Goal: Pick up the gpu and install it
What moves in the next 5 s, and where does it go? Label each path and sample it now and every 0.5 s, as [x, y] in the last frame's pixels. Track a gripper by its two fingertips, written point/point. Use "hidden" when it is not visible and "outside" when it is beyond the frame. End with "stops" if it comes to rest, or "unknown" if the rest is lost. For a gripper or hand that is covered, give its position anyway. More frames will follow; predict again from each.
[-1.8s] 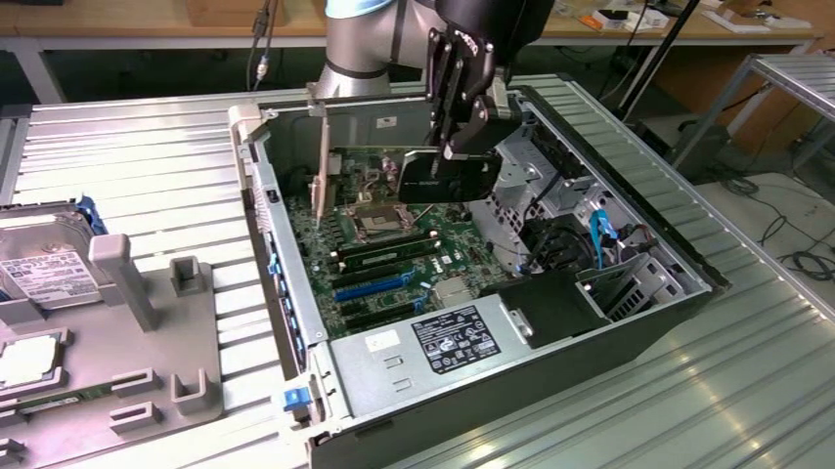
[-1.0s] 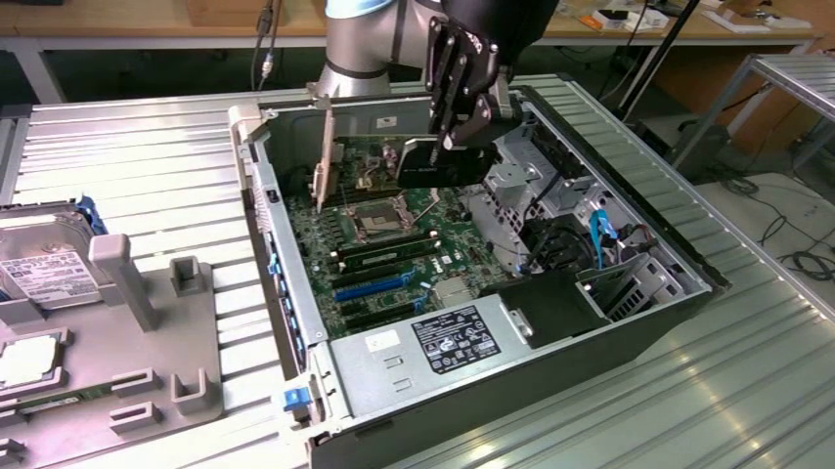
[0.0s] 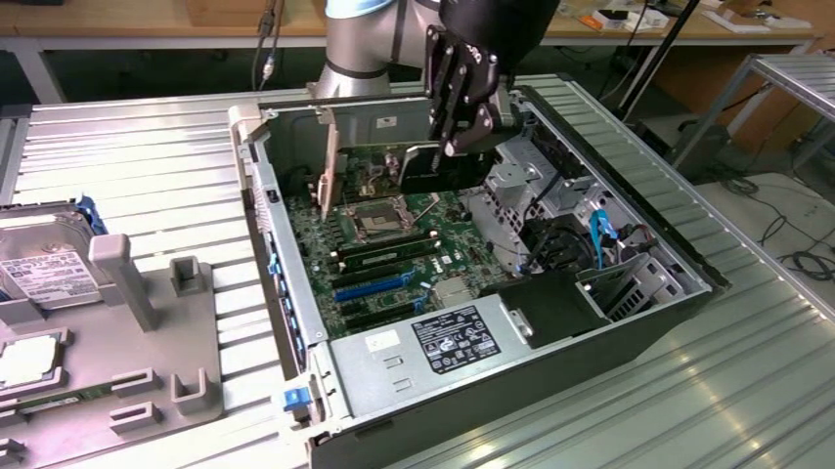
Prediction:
graphics card: [411, 171] [412, 175] [412, 178] [412, 180] [412, 183] [411, 185] [411, 188] [411, 192] [410, 196] stops
gripper: [434, 152]/[440, 165] [434, 155]/[441, 168] [434, 157]/[441, 170] [434, 159]/[441, 172] [433, 164]/[440, 177] [433, 167]/[439, 180] [432, 167]/[439, 180] [432, 171]/[439, 183] [432, 174]/[438, 187] [431, 180]/[438, 192] [431, 183]/[437, 195]

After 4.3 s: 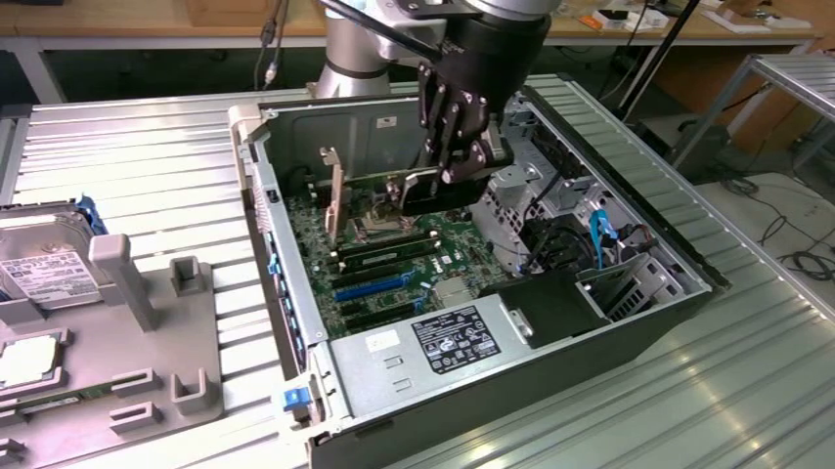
graphics card: [410, 198] [410, 201] [410, 204] [410, 207] [410, 207] [409, 207] [408, 207] [408, 210] [407, 215] [405, 221] [404, 225]
gripper: [431, 177]/[438, 190] [431, 181]/[438, 194] [431, 184]/[437, 196] [431, 184]/[437, 196] [430, 184]/[436, 196] [431, 185]/[436, 198] [430, 187]/[436, 199] [429, 191]/[435, 203] [428, 193]/[434, 206] [426, 203]/[431, 215] [425, 205]/[430, 217]

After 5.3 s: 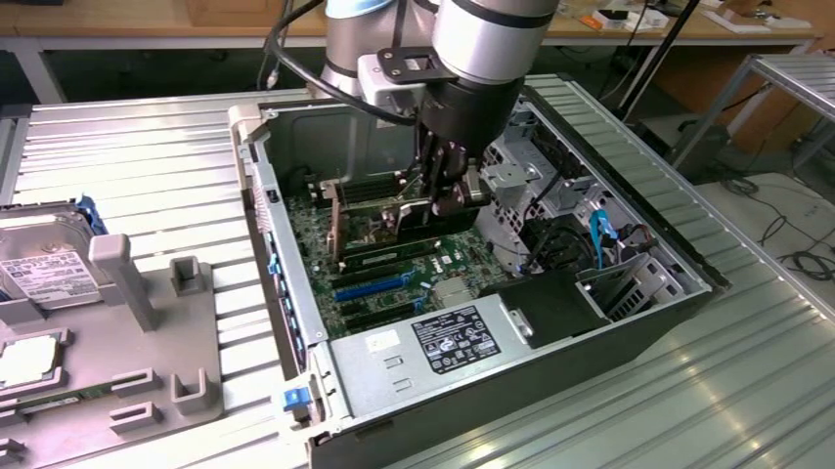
graphics card: [404, 225] [402, 232] [398, 241] [391, 248] [384, 255] [378, 262] [377, 264] [376, 266] stops
gripper: [425, 205]/[430, 217] [423, 212]/[428, 224] [419, 221]/[424, 233] [409, 230]/[414, 242] [401, 240]/[406, 252] [394, 246]/[398, 258] [391, 253]/[395, 265] stops

